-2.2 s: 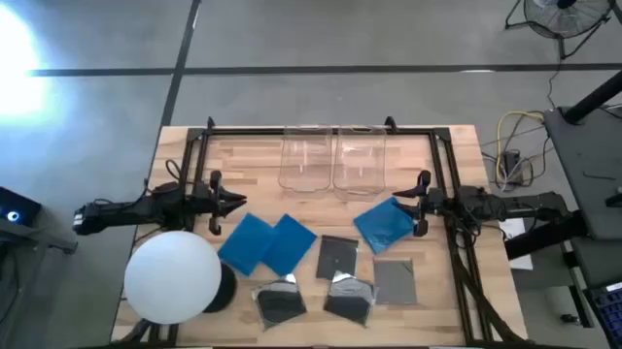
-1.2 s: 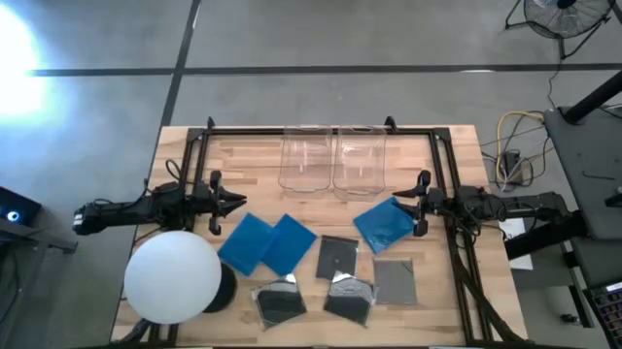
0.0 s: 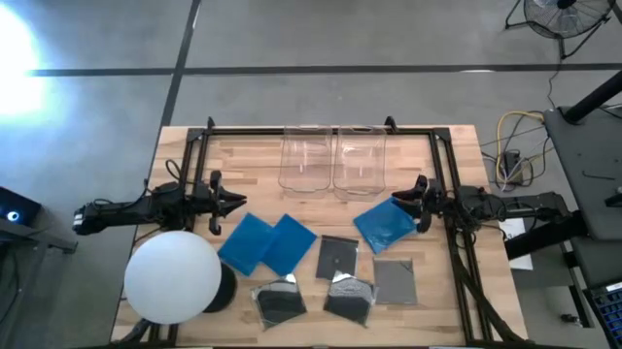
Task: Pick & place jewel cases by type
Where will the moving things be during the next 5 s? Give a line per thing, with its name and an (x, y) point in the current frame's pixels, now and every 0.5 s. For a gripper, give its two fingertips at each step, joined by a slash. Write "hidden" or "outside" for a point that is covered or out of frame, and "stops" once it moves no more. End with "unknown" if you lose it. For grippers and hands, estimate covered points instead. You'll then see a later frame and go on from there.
robot's left gripper: (247, 200)/(247, 202) (247, 200)/(247, 202) (246, 198)/(246, 199) (244, 186)/(244, 186) (241, 180)/(240, 180) (252, 180)/(250, 181) (283, 205)/(284, 208) (299, 218)/(300, 223) (305, 230)/(305, 236) (314, 241)/(314, 246) (317, 253)/(317, 258)
robot's right gripper: (392, 200)/(392, 195) (397, 174)/(396, 176) (379, 202)/(379, 205) (381, 229)/(385, 229) (373, 236)/(379, 233) (369, 251)/(374, 242) (364, 258)/(372, 250) (350, 257)/(362, 255) (354, 263)/(366, 263) (348, 259)/(360, 260) (344, 257)/(355, 256)

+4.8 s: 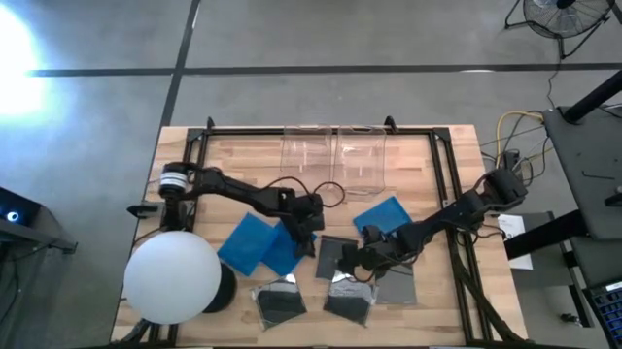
dark grey jewel case: (337, 258) (325, 253) (323, 252) (323, 252) (323, 252) (323, 253) (323, 256) (322, 258) (323, 256) (326, 250) (326, 249)
robot's left gripper: (315, 251)/(315, 256) (330, 241)/(330, 246) (324, 239)/(325, 244) (311, 269)/(312, 275) (308, 277)/(310, 282) (310, 269)/(312, 275) (309, 271)/(310, 277) (309, 272)/(310, 277) (307, 271)/(309, 277) (307, 273)/(309, 278) (313, 270)/(315, 276)
robot's right gripper: (346, 257)/(357, 258) (334, 261)/(342, 256) (343, 255)/(349, 246) (339, 236)/(343, 226) (337, 243)/(341, 234) (349, 265)/(351, 257) (344, 262)/(346, 255) (336, 260)/(338, 255) (327, 236)/(335, 235) (336, 233)/(343, 226) (338, 247)/(343, 238)

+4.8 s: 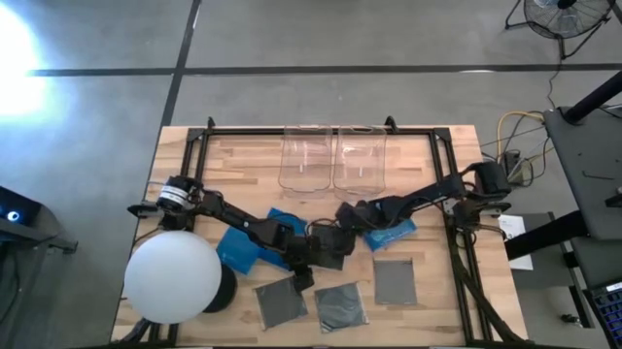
dark grey jewel case: (328, 247) (325, 251) (322, 256) (327, 251) (333, 250) (338, 256) (343, 262) (342, 263) (339, 264) (338, 249) (338, 211)
robot's left gripper: (311, 272)/(313, 278) (313, 269)/(315, 274) (310, 270)/(311, 275) (311, 268)/(312, 274) (309, 266)/(310, 272) (320, 267)/(322, 273) (323, 263)/(324, 269) (314, 265)/(315, 271) (316, 266)/(317, 271) (316, 265)/(317, 271) (308, 247)/(309, 253)
robot's right gripper: (336, 239)/(342, 229) (341, 258)/(346, 250) (333, 255)/(337, 249) (325, 262)/(327, 256) (312, 251)/(314, 243) (365, 258)/(375, 254) (361, 270)/(371, 265) (350, 272)/(358, 265) (333, 267)/(339, 262) (338, 272)/(345, 271) (344, 269)/(344, 269)

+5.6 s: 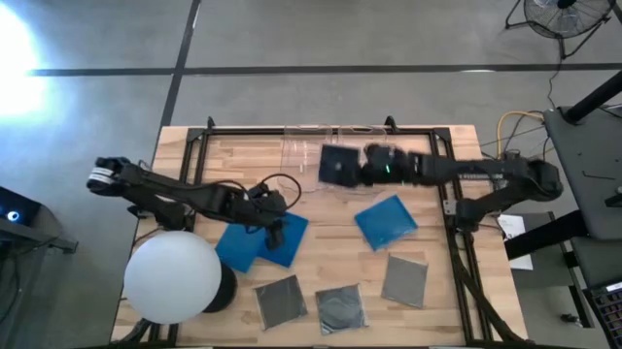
dark grey jewel case: (339, 166) (350, 165) (360, 164) stops
dark grey jewel case: (341, 309) (341, 309) (341, 309) (341, 309) (341, 309) (341, 309) (341, 309) (337, 309) (333, 309) (328, 308) (319, 297)
robot's left gripper: (286, 214)/(289, 220) (285, 205)/(288, 211) (285, 197)/(289, 202) (284, 197)/(288, 202) (284, 198)/(288, 203) (288, 225)/(289, 231) (299, 244)/(298, 251) (305, 278)/(303, 284) (302, 281)/(300, 287) (296, 283)/(294, 289) (295, 282)/(294, 288)
robot's right gripper: (344, 172)/(344, 172) (377, 152)/(377, 152) (381, 167)/(381, 167) (370, 166)/(371, 161) (359, 138)/(367, 128) (372, 223)/(377, 215) (367, 273)/(376, 268) (362, 310)/(370, 306) (349, 323)/(356, 317) (339, 317)/(344, 311) (322, 288)/(328, 283)

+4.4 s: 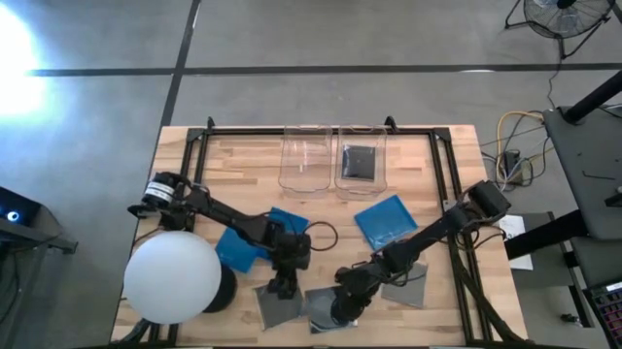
dark grey jewel case: (330, 309) (320, 302) (315, 277) (321, 272) (328, 267) (328, 267) (328, 270) (325, 276) (323, 281) (325, 279) (346, 234)
dark grey jewel case: (281, 302) (277, 302) (273, 302) (265, 302) stops
robot's left gripper: (296, 283)/(294, 289) (295, 282)/(294, 288) (295, 274)/(295, 280) (303, 264)/(305, 270) (300, 254)/(302, 259) (299, 266)/(302, 272) (305, 271)/(307, 276) (305, 271)/(307, 277) (307, 269)/(309, 274) (307, 267)/(309, 272) (301, 236)/(303, 242)
robot's right gripper: (340, 320)/(346, 314) (327, 299)/(332, 293) (323, 273)/(329, 268) (338, 272)/(346, 267) (347, 270)/(356, 267) (345, 272)/(353, 270) (339, 275)/(346, 273) (328, 266)/(335, 264) (331, 275)/(335, 275) (333, 274)/(334, 274) (358, 222)/(358, 222)

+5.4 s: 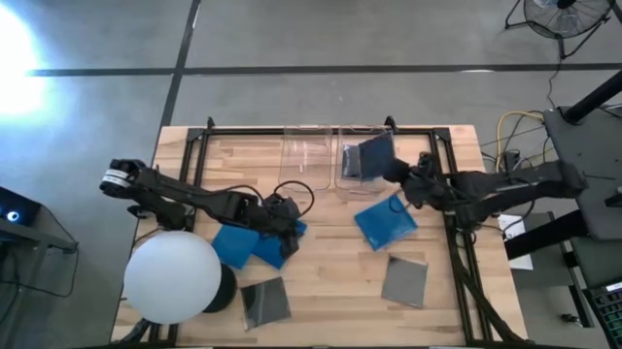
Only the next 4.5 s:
dark grey jewel case: (377, 156) (361, 161) (357, 168) stops
dark grey jewel case: (265, 302) (265, 302) (265, 302) (265, 302) (265, 302) (279, 296) (299, 286) (300, 286) (307, 284) (324, 278)
robot's left gripper: (300, 225)/(302, 231) (293, 226)/(296, 233) (284, 236)/(286, 242) (265, 270)/(263, 276) (270, 299)/(265, 305) (285, 292)/(280, 297) (325, 240)/(323, 247) (272, 294)/(266, 299) (277, 290)/(273, 295) (306, 261)/(305, 268)
robot's right gripper: (389, 163)/(389, 163) (363, 164)/(365, 165) (368, 182)/(377, 181) (376, 231)/(382, 224) (349, 257)/(355, 250) (346, 258)/(352, 251) (348, 260)/(355, 255) (349, 263)/(356, 257) (331, 280)/(338, 277) (328, 282)/(336, 279)

